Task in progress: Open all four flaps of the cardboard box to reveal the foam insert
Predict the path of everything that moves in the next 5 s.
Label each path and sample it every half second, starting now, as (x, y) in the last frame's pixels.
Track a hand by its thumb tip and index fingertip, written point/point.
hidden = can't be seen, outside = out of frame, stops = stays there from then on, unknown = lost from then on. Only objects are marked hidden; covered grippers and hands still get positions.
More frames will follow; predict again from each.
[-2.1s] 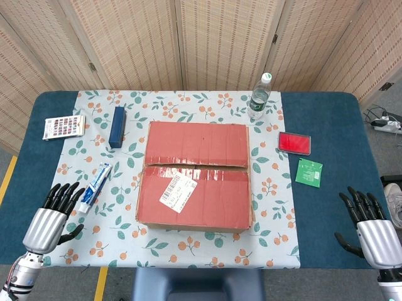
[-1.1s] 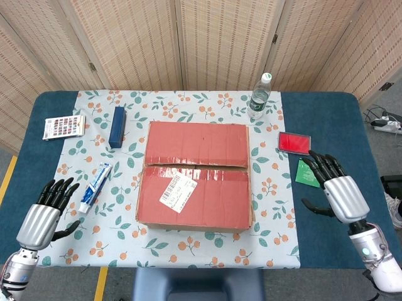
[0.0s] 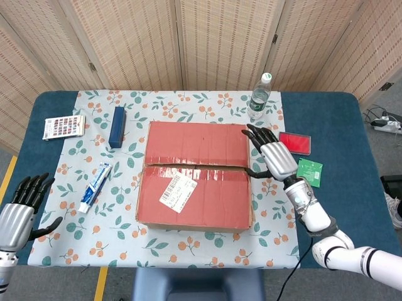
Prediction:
cardboard box with red flaps: (195, 177) (195, 177) (195, 177) (195, 169) (196, 159) (195, 176) stops
left robot hand: (62, 218)/(54, 179) (60, 218)/(52, 179) (55, 216)/(45, 177) (47, 213)/(34, 173) (43, 212)/(30, 171) (46, 212)/(35, 172) (53, 213)/(44, 174) (54, 213)/(45, 174) (56, 214)/(47, 175) (60, 215)/(53, 176) (61, 215)/(56, 176)
right robot hand: (246, 169)/(242, 130) (240, 167)/(235, 124) (235, 149)/(232, 104) (229, 114)/(232, 72) (237, 96)/(243, 56) (235, 115)/(239, 73) (243, 163)/(245, 125) (249, 185)/(247, 157) (252, 188)/(243, 164) (254, 187)/(242, 166) (253, 189)/(237, 169)

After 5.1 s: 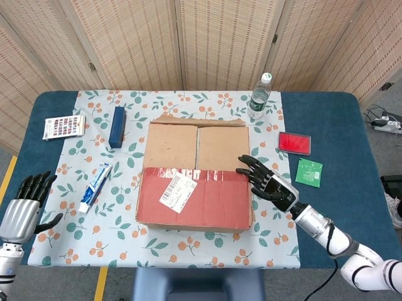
cardboard box with red flaps: (195, 176) (195, 176) (192, 176) (189, 177) (189, 178) (189, 182) (190, 189) (190, 194) stops
left robot hand: (62, 214)/(57, 176) (63, 215)/(59, 176) (66, 216)/(63, 178) (67, 217)/(64, 179) (68, 217)/(64, 179) (67, 217)/(64, 179) (67, 217)/(64, 179) (67, 219)/(64, 181) (65, 220)/(62, 182) (64, 221)/(59, 182) (62, 221)/(57, 182)
right robot hand: (252, 189)/(236, 170) (249, 197)/(231, 181) (246, 212)/(231, 201) (242, 232)/(226, 211) (239, 257)/(213, 209) (236, 276)/(208, 226) (238, 285)/(211, 233) (221, 238)/(206, 211) (203, 189)/(208, 186) (182, 184)/(191, 183) (180, 183)/(190, 185)

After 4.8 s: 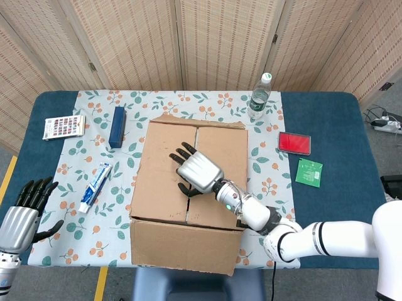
cardboard box with red flaps: (190, 195) (190, 195) (190, 195) (193, 195) (190, 196) (193, 197) (197, 198) stops
left robot hand: (63, 221)/(58, 182) (62, 220)/(57, 182) (62, 221)/(58, 182) (67, 221)/(63, 183) (72, 220)/(71, 183) (75, 220)/(75, 182) (74, 220)/(74, 183) (75, 219)/(76, 183) (75, 216)/(79, 182) (96, 200)/(116, 193) (155, 201)/(166, 204)
right robot hand: (179, 184)/(189, 184) (182, 182)/(190, 185) (191, 182)/(193, 181) (210, 176)/(212, 179) (237, 177)/(236, 176) (259, 175)/(255, 173) (266, 180)/(267, 174) (287, 187)/(280, 172) (329, 210)/(322, 181) (345, 227)/(341, 197) (359, 232)/(356, 201)

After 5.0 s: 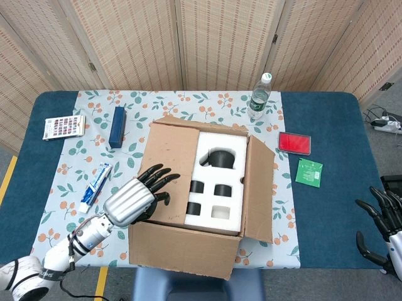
cardboard box with red flaps: (198, 198) (198, 198) (198, 198) (198, 198) (198, 198) (196, 197) (195, 195) (195, 194) (194, 193) (193, 190) (188, 187)
left robot hand: (155, 201)/(166, 204) (180, 188)/(191, 188) (192, 186)/(197, 186) (190, 184)/(195, 184) (185, 180)/(190, 178) (181, 176)/(186, 172) (170, 163)/(175, 158) (155, 146)/(159, 140) (140, 138)/(146, 132) (127, 131)/(134, 125) (116, 124)/(124, 117)
right robot hand: (359, 232)/(356, 201) (368, 230)/(366, 199) (374, 228)/(372, 198) (379, 228)/(378, 197) (372, 229)/(370, 198) (369, 228)/(366, 198) (366, 227)/(362, 198) (363, 226)/(359, 196) (361, 224)/(357, 195) stops

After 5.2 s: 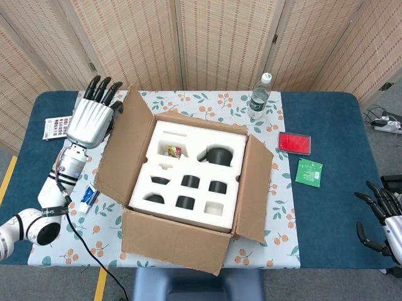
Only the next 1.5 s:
cardboard box with red flaps: (185, 186) (193, 194) stops
left robot hand: (112, 122)/(121, 113) (95, 118)/(103, 110) (88, 153)/(97, 129) (60, 197)/(58, 164)
right robot hand: (359, 222)/(355, 193) (357, 222)/(354, 193) (356, 220)/(354, 191) (350, 219)/(349, 187)

